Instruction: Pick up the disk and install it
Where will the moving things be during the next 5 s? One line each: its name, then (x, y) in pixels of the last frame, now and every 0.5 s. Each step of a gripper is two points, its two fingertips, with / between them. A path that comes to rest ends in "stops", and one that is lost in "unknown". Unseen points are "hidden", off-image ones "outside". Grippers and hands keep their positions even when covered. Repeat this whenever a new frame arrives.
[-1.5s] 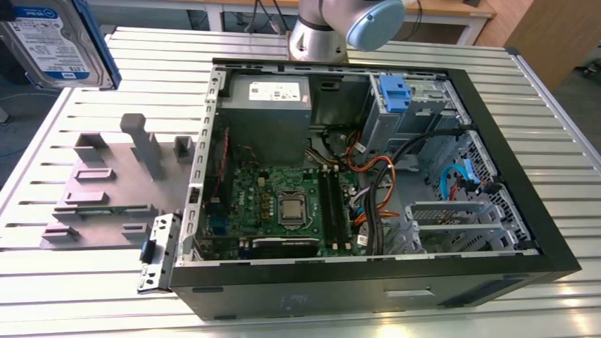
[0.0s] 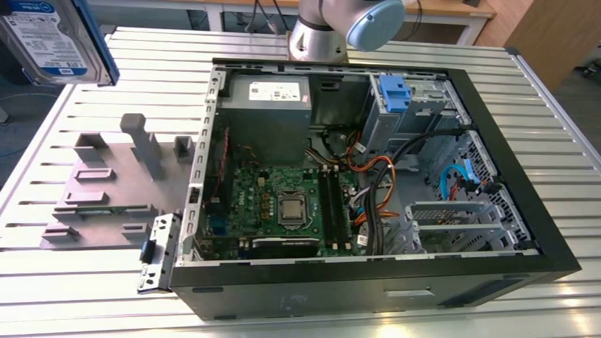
gripper: (30, 24)/(20, 37) (28, 23)/(19, 35) (27, 21)/(17, 33) (26, 19)/(16, 31) (25, 18)/(15, 30) (25, 17)/(14, 29) (24, 15)/(14, 28) (23, 14)/(13, 26) stops

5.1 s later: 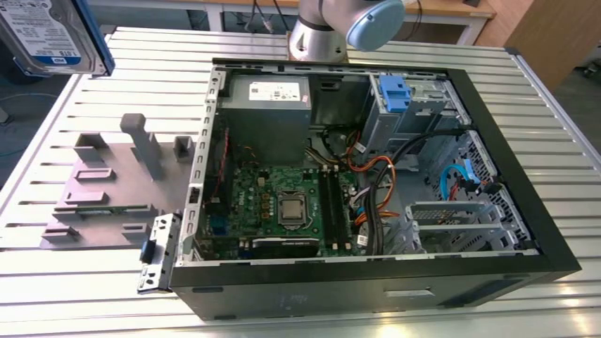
gripper: (20, 10)/(10, 22) (20, 9)/(9, 21) (19, 8)/(8, 20) (18, 7)/(7, 19) (17, 6)/(6, 17) (16, 4)/(5, 16) (15, 3)/(4, 15) (14, 2)/(3, 13) (14, 0)/(3, 12) stops

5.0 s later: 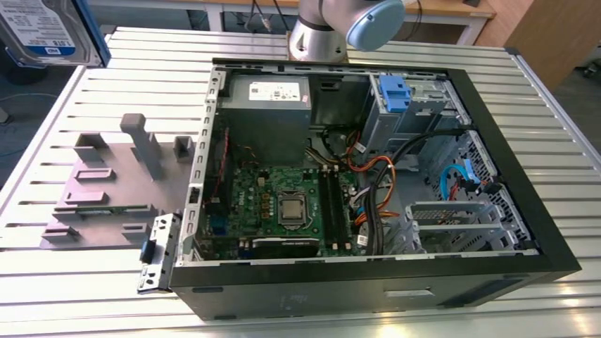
hard disk in blue caddy: (45, 20) (44, 18) (44, 17) (43, 16) (42, 14) (42, 13) (44, 13) (46, 13) (49, 13) (53, 13) (57, 13)
gripper: outside/(0, 9) outside outside outside outside outside outside outside outside outside outside

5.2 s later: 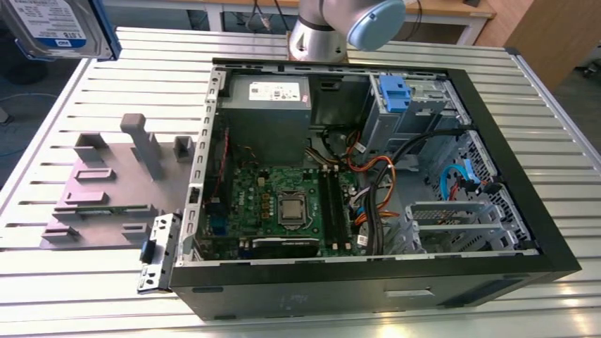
hard disk in blue caddy: (59, 13) (62, 14) (66, 14) (70, 14) (75, 14) (79, 14) (83, 14) (88, 14) (92, 14) (96, 14) (100, 14)

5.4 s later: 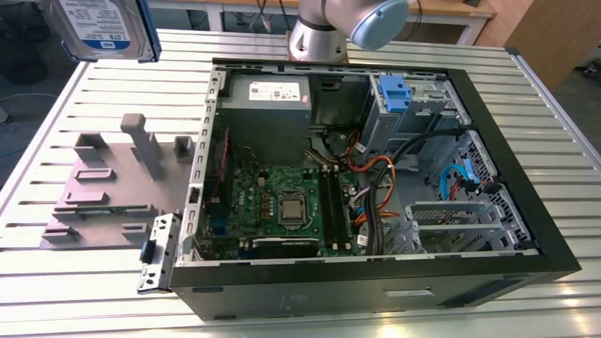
hard disk in blue caddy: (103, 15) (107, 15) (112, 15) (116, 15) (120, 15) (124, 15) (129, 15) (133, 15) (138, 15) (143, 16) (147, 16)
gripper: outside outside outside outside/(77, 0) outside/(81, 0) outside/(86, 0) outside/(92, 0) outside/(98, 0) outside/(103, 0) outside/(109, 0) outside/(115, 0)

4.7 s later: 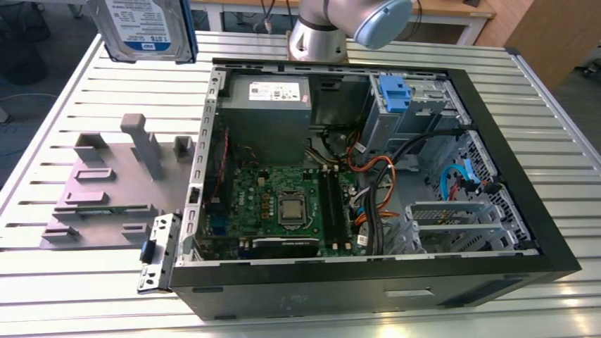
hard disk in blue caddy: (145, 16) (149, 16) (154, 16) (159, 16) (163, 16) (168, 16) (173, 16) (177, 16) (182, 16) (187, 17) (191, 17)
gripper: outside/(111, 0) outside/(118, 0) outside/(123, 0) outside/(128, 0) outside/(133, 0) outside/(139, 0) outside/(144, 0) outside/(150, 0) outside/(155, 0) outside/(160, 0) outside/(165, 0)

